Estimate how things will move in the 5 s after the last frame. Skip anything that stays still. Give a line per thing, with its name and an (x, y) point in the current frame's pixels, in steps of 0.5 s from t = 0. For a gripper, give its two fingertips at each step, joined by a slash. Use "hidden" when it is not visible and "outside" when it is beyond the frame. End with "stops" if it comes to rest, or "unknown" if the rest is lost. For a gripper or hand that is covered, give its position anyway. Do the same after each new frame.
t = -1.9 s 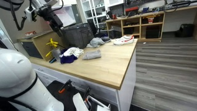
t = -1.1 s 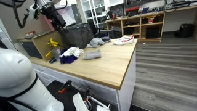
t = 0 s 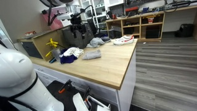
gripper: (84, 39)/(76, 38) (88, 40)/(81, 39) (92, 41)/(85, 40) (93, 42)/(86, 41) (96, 47)/(89, 45) (96, 50)/(90, 48) (96, 49)/(90, 48) (95, 51)/(90, 49) (96, 53)/(91, 52) (94, 53)/(93, 53) (94, 52)/(93, 52)

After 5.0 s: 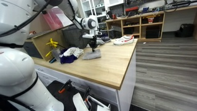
grey cloth: (92, 55) (92, 55) (92, 58) (91, 62) (91, 63) (91, 63) (91, 63) (91, 62) (91, 62) (92, 61) (94, 59)
gripper: (94, 52)/(93, 52) (91, 54)/(90, 54) (89, 59)/(89, 59) (90, 60)/(88, 60) (91, 58)/(84, 59) (94, 53)/(85, 54) (96, 52)/(88, 53) (96, 56)/(90, 56) (94, 55)/(93, 55) (95, 54)/(95, 54) (102, 49)/(102, 49)

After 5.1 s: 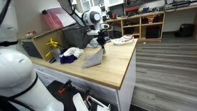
grey cloth: (95, 59) (97, 60) (98, 62) (98, 64) (98, 64) (98, 64) (98, 64) (98, 64) (98, 64) (97, 62) (95, 59)
gripper: (103, 48)/(103, 48) (105, 51)/(105, 51) (103, 57)/(103, 57) (102, 59)/(99, 59) (99, 52)/(94, 51) (95, 53)/(93, 52) (93, 56)/(93, 56) (93, 58)/(93, 58) (93, 61)/(93, 61) (92, 59)/(92, 59) (91, 57)/(91, 57)

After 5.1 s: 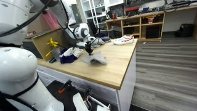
gripper: (91, 56)/(90, 56) (90, 53)/(90, 53) (93, 52)/(90, 52) (99, 50)/(94, 49) (101, 51)/(95, 50) (103, 51)/(96, 50) (102, 53)/(97, 52) (100, 53)/(98, 52) (100, 48)/(100, 48) (98, 48)/(98, 48) (96, 49)/(96, 49)

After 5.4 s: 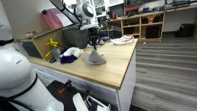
grey cloth: (95, 58) (96, 61) (97, 63) stops
gripper: (96, 50)/(96, 50) (96, 53)/(96, 53) (97, 52)/(91, 54) (98, 50)/(88, 50) (100, 53)/(91, 52) (104, 56)/(95, 55) (98, 58)/(93, 57) (93, 58)/(93, 58) (97, 56)/(93, 55) (101, 55)/(93, 54) (102, 56)/(93, 56)

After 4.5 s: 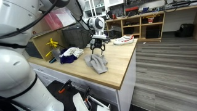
grey cloth: (97, 63) (97, 63) (97, 63) (97, 63) (96, 61) (94, 58) (90, 58) (85, 60) (83, 60) stops
gripper: (101, 55)/(93, 54) (102, 56)/(93, 56) (100, 59)/(95, 58) (98, 60)/(97, 60) (97, 54)/(96, 54) (88, 49)/(88, 49) (79, 52)/(78, 52) (72, 53)/(71, 53) (67, 53)/(67, 53) (65, 54)/(65, 54) (67, 55)/(61, 53)

